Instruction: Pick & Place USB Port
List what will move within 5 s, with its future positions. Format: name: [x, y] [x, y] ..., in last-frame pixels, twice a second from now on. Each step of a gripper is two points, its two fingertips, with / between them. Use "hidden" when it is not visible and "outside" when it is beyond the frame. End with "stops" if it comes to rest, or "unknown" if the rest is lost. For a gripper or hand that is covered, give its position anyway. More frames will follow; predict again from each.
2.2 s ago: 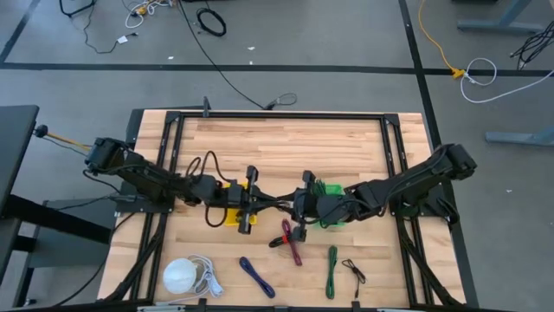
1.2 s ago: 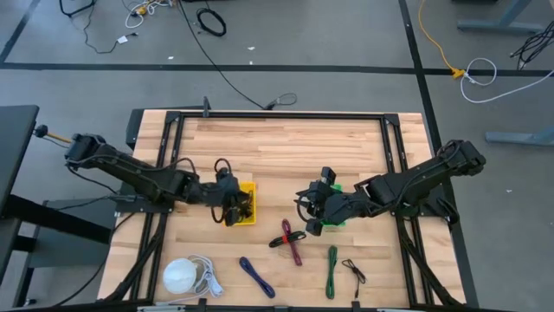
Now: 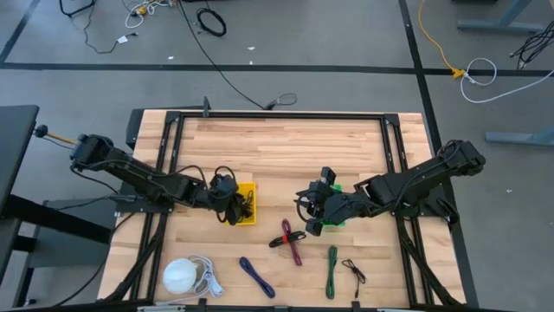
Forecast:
black cable with red strap: [287, 239] [287, 239] [287, 239] [287, 239] [287, 239] [287, 239] [287, 237] [285, 231] [284, 217] [285, 196] [281, 185]
robot's left gripper: [244, 197]/[246, 200] [241, 177]/[245, 182] [242, 179]/[245, 184] [250, 193]/[252, 199] [254, 198]/[255, 204] [254, 198]/[255, 204] [254, 198]/[255, 204] [254, 198]/[255, 204] [256, 198]/[257, 204] [265, 196]/[265, 203] [261, 185]/[260, 194]
robot's right gripper: [294, 200]/[296, 194] [294, 200]/[296, 194] [294, 210]/[295, 204] [294, 246]/[295, 240] [292, 240]/[294, 229] [296, 240]/[298, 228] [299, 238]/[299, 235] [300, 238]/[301, 236] [301, 216]/[301, 215] [304, 192]/[304, 191] [292, 194]/[293, 192]

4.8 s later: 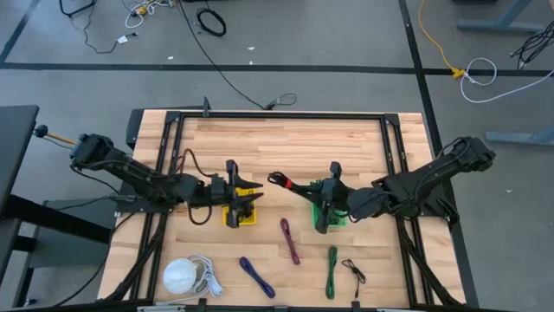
black cable with red strap: [287, 184] [274, 187] [267, 190] [263, 193] [263, 194] [265, 193] [265, 194] [267, 195] [264, 196] [256, 198] [247, 201]
robot's left gripper: [263, 186]/[264, 194] [258, 188]/[256, 196] [257, 184]/[256, 193] [256, 190]/[254, 198] [256, 188]/[254, 197] [257, 184]/[256, 193] [258, 184]/[257, 193] [258, 189]/[258, 189] [260, 186]/[260, 186] [264, 185]/[264, 185] [252, 197]/[252, 197]
robot's right gripper: [298, 191]/[299, 190] [284, 193]/[284, 192] [272, 198]/[272, 197] [271, 196]/[271, 195] [265, 201]/[266, 200] [266, 202]/[266, 200] [267, 201]/[267, 199] [267, 202]/[268, 199] [268, 203]/[269, 199] [276, 199]/[279, 190] [291, 194]/[295, 186]

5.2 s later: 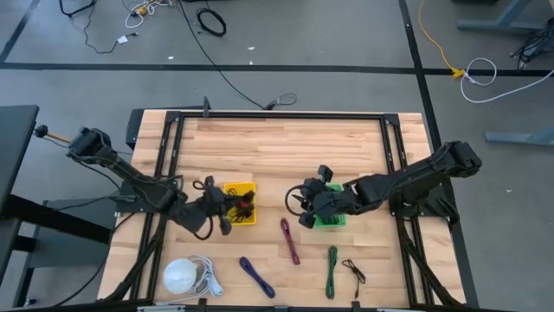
robot's left gripper: [244, 197]/[244, 197] [236, 198]/[236, 198] [235, 193]/[236, 194] [238, 192]/[241, 196] [247, 212]/[248, 217] stops
robot's right gripper: [293, 195]/[296, 187] [294, 198]/[296, 192] [293, 198]/[296, 193] [293, 203]/[295, 198] [297, 233]/[298, 228] [297, 257]/[298, 251] [298, 255]/[299, 249] [296, 254]/[298, 248] stops

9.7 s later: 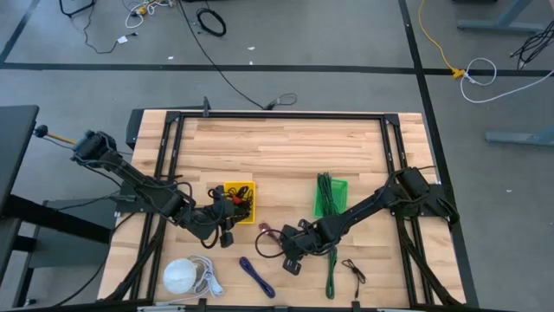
maroon cable bundle: [279, 239] [276, 242] [278, 244] [279, 246] [279, 246] [278, 245] [293, 220] [320, 194] [337, 188] [337, 190] [332, 193]
robot's right gripper: [289, 251]/[289, 250] [288, 247]/[288, 247] [292, 251]/[292, 251] [295, 252]/[297, 245] [292, 257]/[296, 247] [290, 255]/[291, 254] [297, 234]/[297, 234] [333, 203]/[333, 203] [349, 200]/[349, 200] [341, 202]/[341, 202] [338, 206]/[338, 206]

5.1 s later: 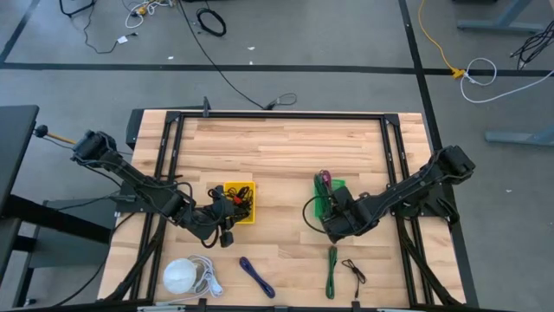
maroon cable bundle: [332, 193] [333, 194] [333, 195] [336, 216] [336, 216] [335, 214] [335, 210] stops
green plastic basket: [330, 200] [330, 200] [330, 200] [332, 222] [332, 222] [332, 219] [332, 215] stops
robot's right gripper: [337, 207]/[338, 206] [335, 207]/[341, 204] [337, 213]/[340, 210] [333, 244]/[335, 241] [328, 252]/[329, 249] [337, 254]/[338, 252] [337, 242]/[338, 240] [342, 263]/[344, 261] [358, 273]/[359, 271] [365, 276]/[366, 274] [364, 274]/[366, 272]

